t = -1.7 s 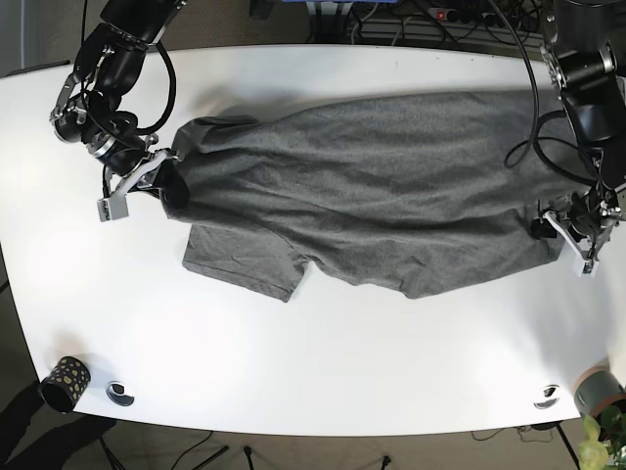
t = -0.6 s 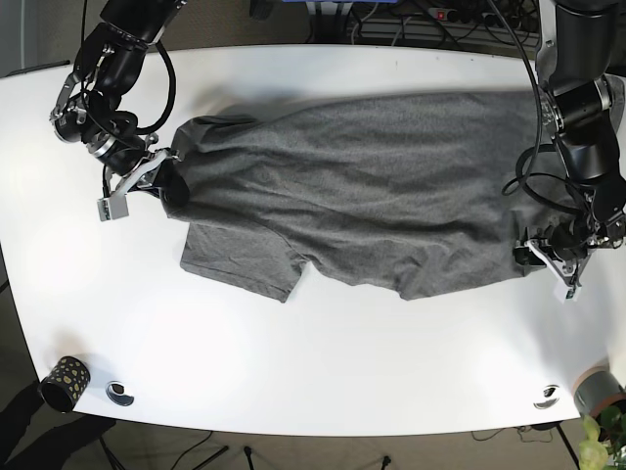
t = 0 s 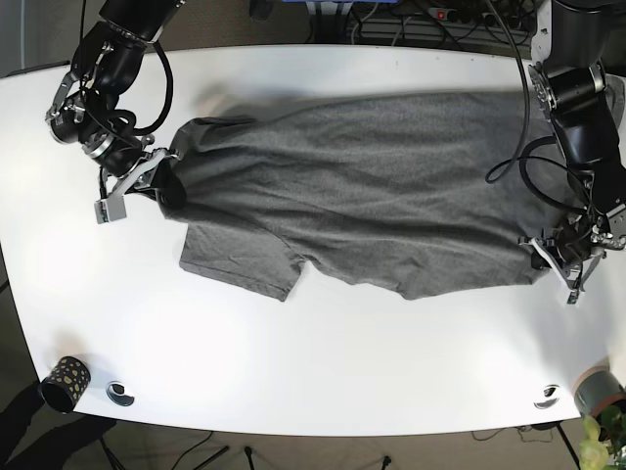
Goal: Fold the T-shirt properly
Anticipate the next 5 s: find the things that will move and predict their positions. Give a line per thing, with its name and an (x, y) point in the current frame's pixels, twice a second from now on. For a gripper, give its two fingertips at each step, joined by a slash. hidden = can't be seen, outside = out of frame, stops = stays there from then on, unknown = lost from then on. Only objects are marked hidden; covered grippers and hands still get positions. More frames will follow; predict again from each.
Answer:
grey T-shirt: (399, 188) (403, 226) (396, 291) (373, 356) (355, 394) (359, 327) (363, 259) (365, 210) (366, 199) stops
robot's left gripper: (541, 271)/(539, 271) (569, 308)/(567, 308) (595, 375)/(593, 375) outside (622, 439)/(621, 439) (584, 316)/(583, 316) (592, 220)/(590, 220) (596, 150)/(595, 150) (610, 150)/(583, 142) outside/(597, 184) (620, 186)/(590, 180)
robot's right gripper: (177, 203)/(176, 203) (157, 258)/(156, 259) (146, 360)/(145, 360) outside (90, 447)/(89, 447) (122, 299)/(121, 299) (158, 194)/(157, 195) (168, 126)/(167, 126) (188, 121)/(152, 134) (180, 184)/(146, 192) (193, 164)/(158, 180)

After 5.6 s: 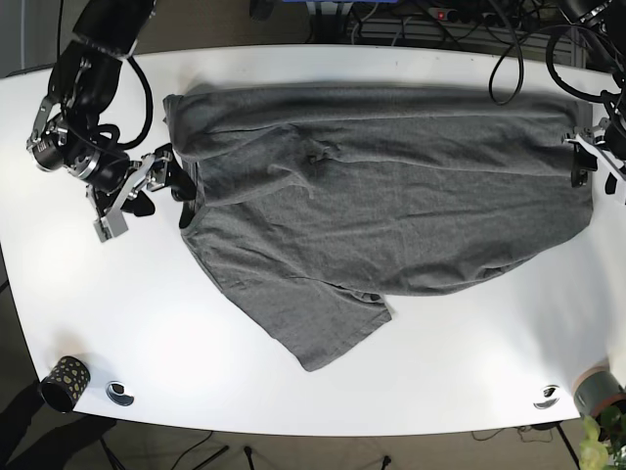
robot's left gripper: (608, 196)/(579, 189) (610, 192)/(581, 185) (617, 187)/(587, 182) outside/(608, 217) (608, 219)/(578, 234) (576, 237)/(557, 243) (577, 263)/(573, 263) (573, 229)/(545, 223) (571, 267)/(537, 264) (575, 245)/(542, 246) (578, 193)/(547, 190)
robot's right gripper: (186, 202)/(149, 214) (182, 256)/(149, 253) (222, 245)/(197, 245) (218, 240)/(217, 240) stops

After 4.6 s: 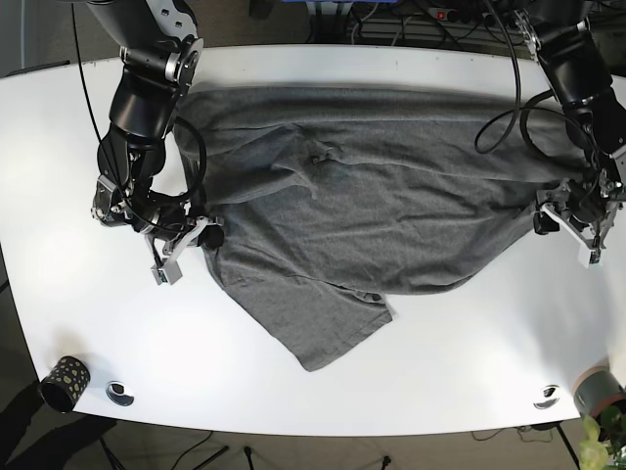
grey T-shirt: (362, 197) (362, 197) (362, 197) (362, 197) (365, 195) (369, 193) (367, 192) (366, 192) (366, 192) (367, 192) (374, 193)
robot's left gripper: (574, 233)/(543, 233) (577, 184)/(547, 179) (595, 196)/(563, 187) (600, 224)/(570, 226) (577, 207)/(552, 210) (574, 199)/(570, 199) (548, 192)/(519, 178) (567, 238)/(535, 227) (582, 229)/(553, 227) (579, 206)/(553, 207) (577, 220)/(572, 220)

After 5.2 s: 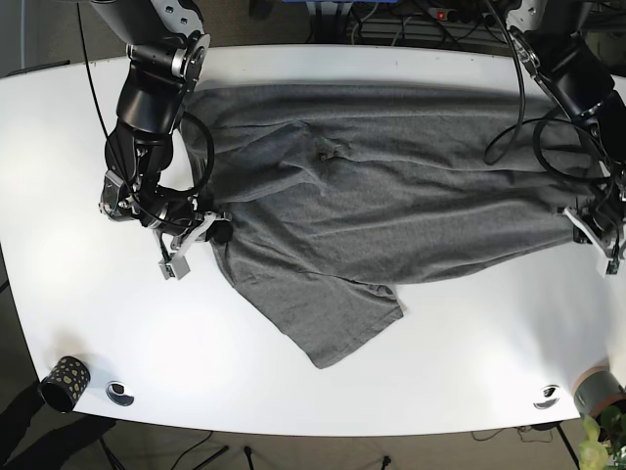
grey T-shirt: (379, 194) (379, 200) (381, 201) (381, 201) (381, 201) (381, 201) (382, 202) (382, 202) (382, 202) (382, 202) (376, 208)
robot's left gripper: (585, 246)/(580, 246) (574, 289)/(557, 286) (613, 277)/(580, 279) (618, 219)/(587, 223) (587, 227)/(557, 232) (572, 239)/(545, 245) (574, 250)/(572, 250) (581, 239)/(563, 243) (584, 231)/(560, 239) (570, 237)/(567, 238) (591, 254)/(588, 254)

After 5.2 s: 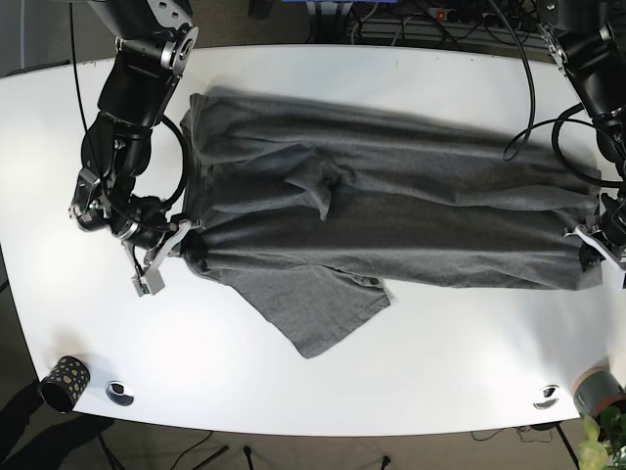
grey T-shirt: (374, 211) (357, 286) (354, 390) (342, 400) (348, 334) (365, 271) (365, 243) (362, 221) (357, 215) stops
robot's left gripper: (590, 267)/(587, 267) (575, 341)/(573, 340) outside (608, 467)/(606, 467) (591, 352)/(589, 352) (584, 261)/(582, 261) (580, 210)/(578, 209) (583, 193)/(572, 191) (622, 218)/(593, 218) (584, 238)/(555, 232) (557, 240)/(526, 228)
robot's right gripper: (200, 255)/(199, 255) (165, 349)/(164, 349) outside outside (122, 354)/(121, 355) (150, 247)/(149, 248) (167, 166)/(166, 166) (172, 136)/(171, 137) (179, 136)/(157, 143) (185, 162)/(163, 168) (191, 171)/(168, 175)

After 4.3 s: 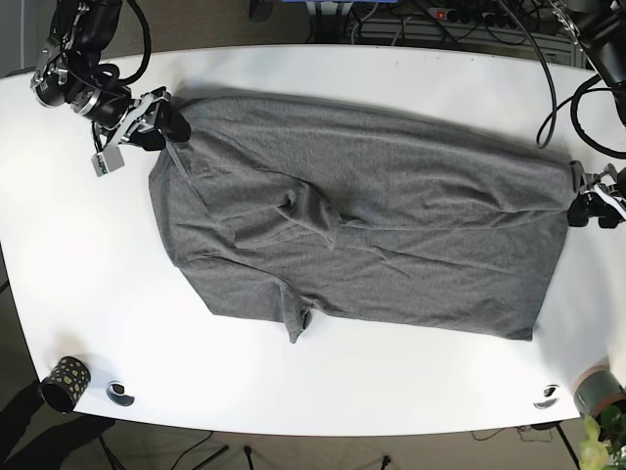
grey T-shirt: (357, 215) (357, 215) (357, 215) (356, 215) (355, 213) (353, 211) (350, 208) (341, 205) (341, 204) (346, 199) (364, 182)
robot's left gripper: (604, 230)/(576, 227) (560, 231)/(529, 221) (553, 226)/(523, 214) (549, 220)/(519, 210) (552, 219)/(522, 209) (553, 218)/(523, 208) (563, 227)/(533, 218) (593, 249)/(561, 240) (550, 214)/(517, 200) (553, 182)/(527, 171) (576, 139)/(549, 126)
robot's right gripper: (183, 141)/(161, 147) (187, 182)/(162, 188) (196, 169)/(174, 172) (198, 168)/(195, 168) (195, 149)/(193, 149) (192, 114)/(191, 114) (181, 109)/(179, 110) (173, 113)/(144, 120) (175, 98)/(144, 104) (172, 96)/(147, 100) (167, 91)/(148, 94)

